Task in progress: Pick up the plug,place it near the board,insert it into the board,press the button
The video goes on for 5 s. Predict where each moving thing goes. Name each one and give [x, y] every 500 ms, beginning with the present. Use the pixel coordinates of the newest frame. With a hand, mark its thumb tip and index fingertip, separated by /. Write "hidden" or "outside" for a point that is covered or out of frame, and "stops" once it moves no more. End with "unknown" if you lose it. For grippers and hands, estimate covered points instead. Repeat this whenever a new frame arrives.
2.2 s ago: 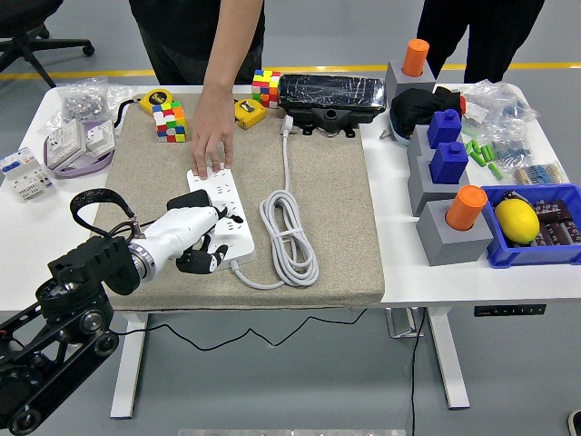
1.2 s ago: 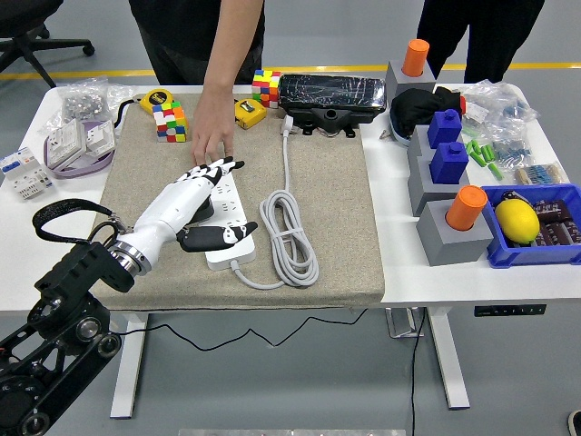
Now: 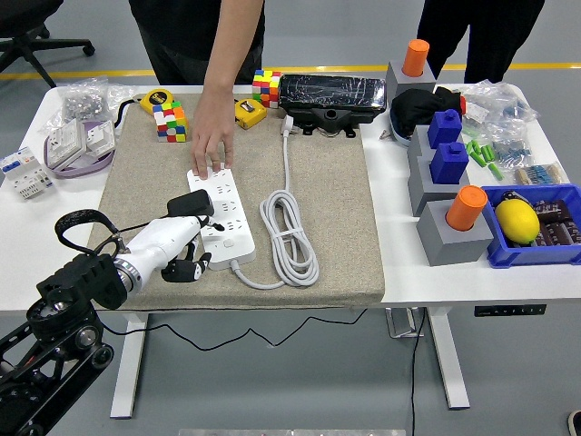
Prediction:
white and black robot hand: [208, 255]/[223, 229] [212, 260]/[229, 243] [210, 253]/[228, 237] [212, 252]/[230, 233] [215, 255]/[233, 238] [215, 256]/[233, 239] [213, 260]/[231, 243] [215, 263]/[234, 243] [218, 244]/[237, 224] [226, 207]/[239, 180] [229, 211]/[215, 159]

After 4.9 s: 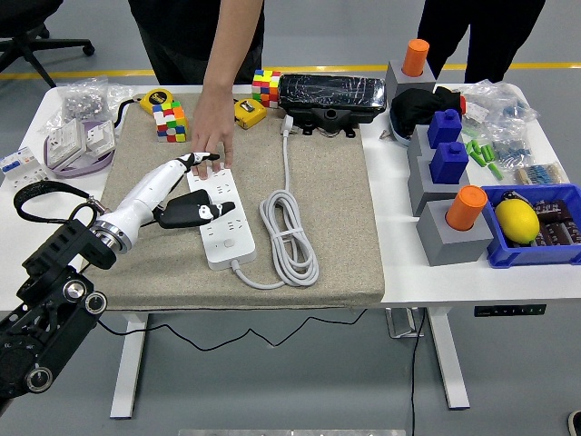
black power adapter plug: [191, 208] [191, 208] [191, 208] [191, 208] [191, 208] [191, 208] [191, 208] [191, 208] [192, 207] [179, 181] [155, 196]
white and black robot hand: [233, 205]/[219, 156] [212, 236]/[198, 168] [208, 229]/[198, 167] [205, 227]/[199, 185] [202, 229]/[198, 190] [204, 232]/[196, 192] [201, 223]/[195, 191] [202, 221]/[194, 191] [202, 219]/[194, 190] [191, 194]/[180, 164] [168, 208]/[155, 180]

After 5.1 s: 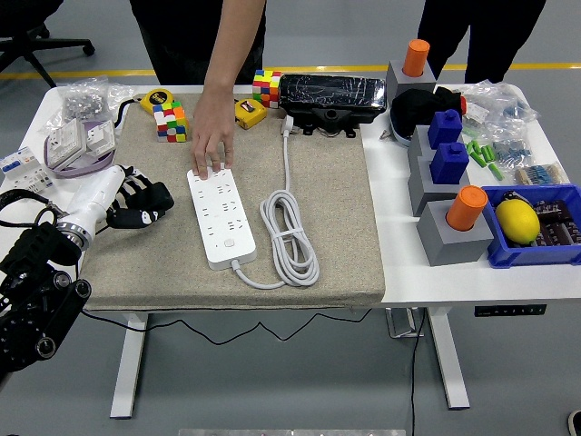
black power adapter plug: [150, 202] [165, 215] [163, 219] stops
white and black robot hand: [163, 213]/[150, 185] [176, 226]/[167, 199] [174, 232]/[165, 203] [179, 223]/[167, 173] [192, 204]/[167, 149] [110, 150]/[127, 109] [70, 133]/[103, 135] [85, 149]/[113, 152] [106, 172]/[125, 166] [141, 185]/[133, 172] [156, 190]/[137, 164]
human hand: [195, 173]/[203, 178] [195, 173]/[203, 178] [195, 173]/[203, 178] [145, 85]/[153, 97] outside outside outside outside outside outside outside

